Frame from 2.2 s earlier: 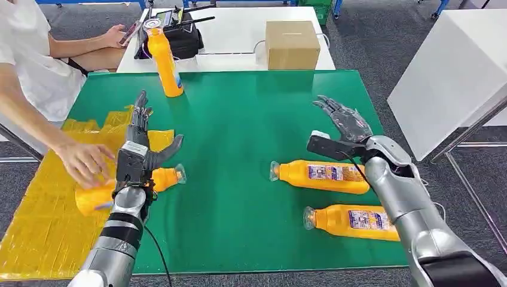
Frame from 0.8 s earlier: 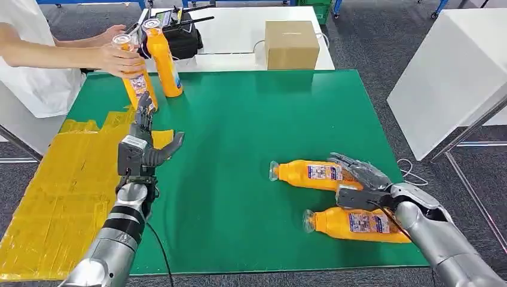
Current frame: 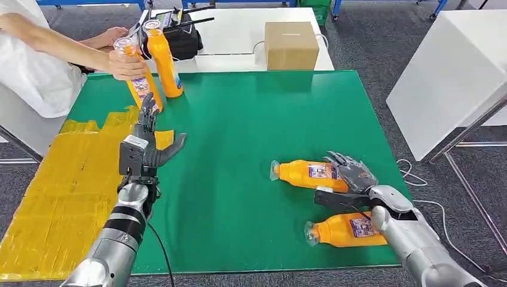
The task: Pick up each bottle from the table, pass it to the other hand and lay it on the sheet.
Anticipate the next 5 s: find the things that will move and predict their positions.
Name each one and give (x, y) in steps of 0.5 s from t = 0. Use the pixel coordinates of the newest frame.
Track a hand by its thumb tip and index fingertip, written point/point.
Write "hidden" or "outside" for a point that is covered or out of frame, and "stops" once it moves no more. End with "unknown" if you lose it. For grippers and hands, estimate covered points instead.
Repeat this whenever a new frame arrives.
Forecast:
orange detergent bottle: (323, 175) (320, 172) (317, 169) (310, 157) (299, 114) (308, 95) (273, 104) (239, 119) (231, 124) (229, 127) (229, 128)
left robot hand: (185, 134)/(151, 93) (189, 135)/(156, 94) (191, 136)/(159, 95) (195, 137)/(165, 96) (210, 139)/(185, 93) (228, 137)/(210, 86) (242, 136)/(225, 87) (247, 135)/(236, 84) (246, 133)/(241, 89) (244, 133)/(242, 102) (245, 134)/(243, 108)
right robot hand: (323, 194)/(324, 157) (313, 186)/(319, 153) (313, 181)/(317, 153) (310, 169)/(312, 144) (298, 134)/(307, 102) (304, 121)/(321, 86) (269, 133)/(288, 98) (236, 151)/(255, 117) (228, 156)/(247, 126) (225, 157)/(245, 128) (224, 161)/(246, 121)

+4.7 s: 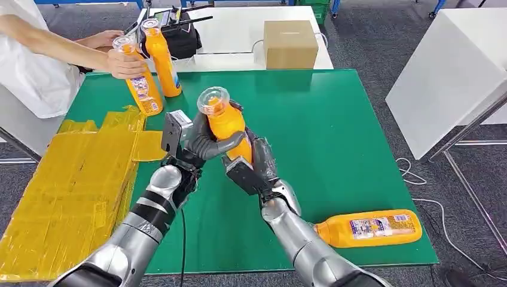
orange detergent bottle: (228, 128) (230, 128) (193, 106) (115, 91) (96, 110) (125, 150) (134, 152) (146, 153) (151, 154) stops
left robot hand: (244, 134)/(242, 107) (246, 135)/(244, 108) (210, 104)/(194, 89) (154, 95)/(142, 69) (139, 118)/(132, 87) (155, 159)/(152, 131) (162, 163)/(157, 126) (166, 165)/(158, 124) (162, 151)/(138, 106) (155, 137)/(115, 87) (150, 135)/(107, 84)
right robot hand: (225, 158)/(245, 128) (223, 163)/(246, 117) (238, 147)/(265, 92) (266, 146)/(298, 89) (295, 150)/(332, 95) (322, 155)/(366, 104) (320, 151)/(359, 100) (318, 150)/(355, 100) (314, 159)/(346, 109) (312, 168)/(339, 119) (313, 169)/(340, 119)
human hand on the left: (130, 51)/(146, 63) (130, 51)/(146, 63) (129, 51)/(145, 63) (128, 39)/(143, 50) (126, 39)/(141, 50) (124, 48)/(139, 59) stops

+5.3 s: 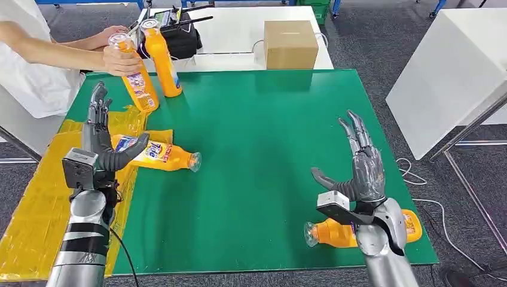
orange detergent bottle: (151, 154) (151, 154) (151, 154) (151, 154) (150, 154) (135, 150) (108, 134) (85, 110) (101, 92) (103, 94) (116, 91)
smartphone: (130, 30) (129, 28) (119, 21) (112, 23) (112, 26) (117, 29) (118, 30) (119, 29) (120, 30) stops
left robot hand: (147, 135)/(102, 82) (147, 135)/(102, 82) (147, 135)/(102, 82) (171, 152)/(134, 105) (190, 165)/(161, 122) (191, 164)/(164, 123) (189, 165)/(163, 121) (187, 163)/(161, 119) (186, 159)/(160, 117) stops
right robot hand: (313, 169)/(340, 119) (313, 169)/(339, 119) (312, 169)/(340, 119) (342, 188)/(379, 142) (365, 201)/(411, 160) (355, 213)/(391, 167) (335, 237)/(352, 183) (328, 249)/(339, 193) (335, 263)/(337, 207) (345, 262)/(347, 207) (349, 253)/(353, 201)
human hand on the left: (124, 48)/(140, 59) (124, 48)/(140, 59) (124, 48)/(140, 59) (118, 45)/(135, 61) (118, 79)/(128, 98) (119, 128)/(116, 149) (115, 120)/(110, 143) (114, 96)/(111, 115) (103, 71)/(112, 82) (100, 74)/(110, 87) (106, 63)/(118, 75)
human hand on the right: (128, 29)/(130, 33) (124, 25)/(129, 31) (111, 16)/(118, 25) (105, 16)/(114, 26) (105, 18)/(113, 29) (108, 20)/(116, 32) (111, 20)/(118, 33) (113, 21)/(119, 32) (118, 23)/(121, 33) stops

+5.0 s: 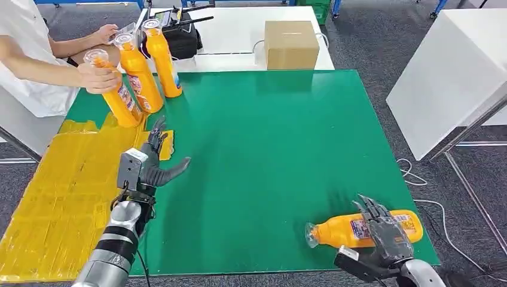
orange detergent bottle: (366, 229) (366, 217) (375, 199) (368, 187) (360, 175) (337, 119) (304, 111) (272, 129) (264, 128) (243, 134) (219, 143)
left robot hand: (190, 159)/(164, 116) (192, 158)/(166, 116) (196, 151)/(172, 109) (203, 148)/(179, 107) (209, 145)/(186, 105) (229, 145)/(211, 101) (246, 147)/(231, 99) (259, 151)/(247, 98) (264, 155)/(253, 98) (254, 159)/(242, 104) (239, 162)/(227, 111)
right robot hand: (349, 253)/(353, 201) (356, 236)/(363, 189) (368, 215)/(377, 182) (361, 199)/(371, 173) (353, 184)/(365, 164) (320, 137)/(349, 122) (284, 135)/(317, 119) (252, 157)/(282, 138) (244, 153)/(271, 138) (233, 158)/(253, 138) (220, 165)/(232, 139)

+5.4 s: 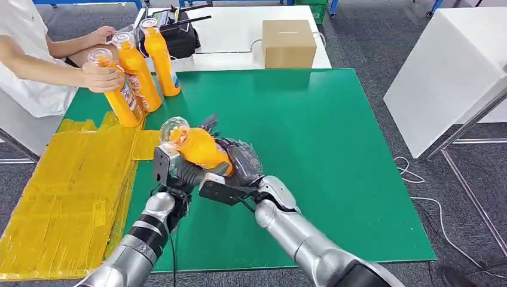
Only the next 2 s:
orange detergent bottle: (200, 150) (194, 152) (188, 145) (167, 134) (129, 123)
left robot hand: (227, 165)/(215, 117) (221, 166)/(210, 135) (215, 157)/(204, 131) (193, 144)/(181, 118) (147, 137)/(135, 101)
right robot hand: (211, 171)/(215, 140) (208, 179)/(203, 135) (202, 188)/(205, 136) (223, 186)/(232, 134) (294, 163)/(290, 123)

